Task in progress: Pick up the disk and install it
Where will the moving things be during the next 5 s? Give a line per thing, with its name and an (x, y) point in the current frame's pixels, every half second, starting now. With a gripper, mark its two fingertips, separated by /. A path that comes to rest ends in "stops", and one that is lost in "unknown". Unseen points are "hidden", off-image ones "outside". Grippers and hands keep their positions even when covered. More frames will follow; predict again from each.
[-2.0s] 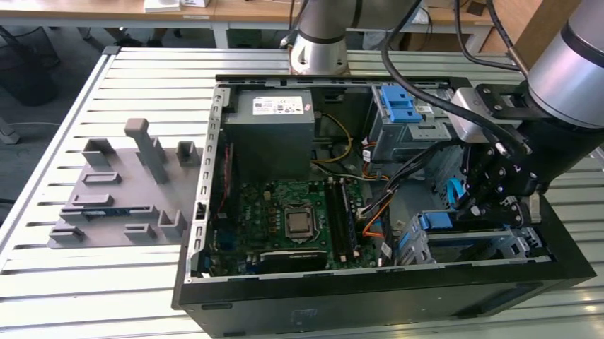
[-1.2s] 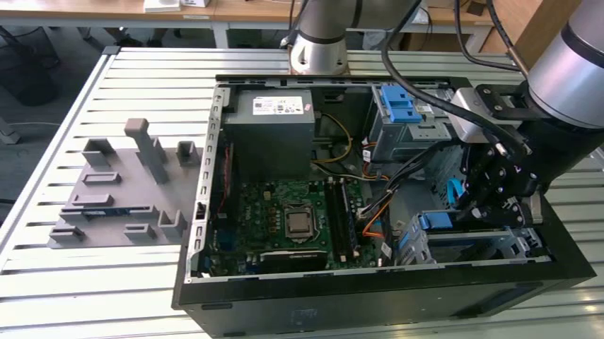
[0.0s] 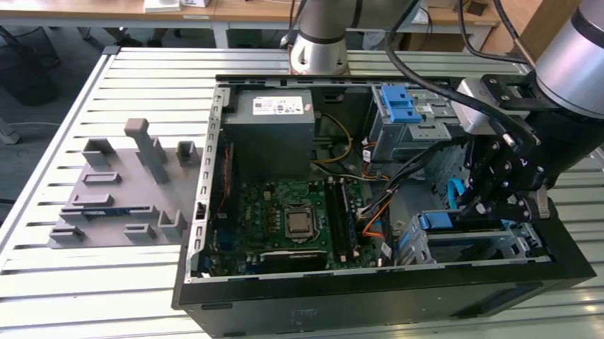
robot gripper: (459, 209)/(462, 215) (461, 206)/(465, 212) (466, 203)/(469, 209) (468, 203)/(472, 209) stops

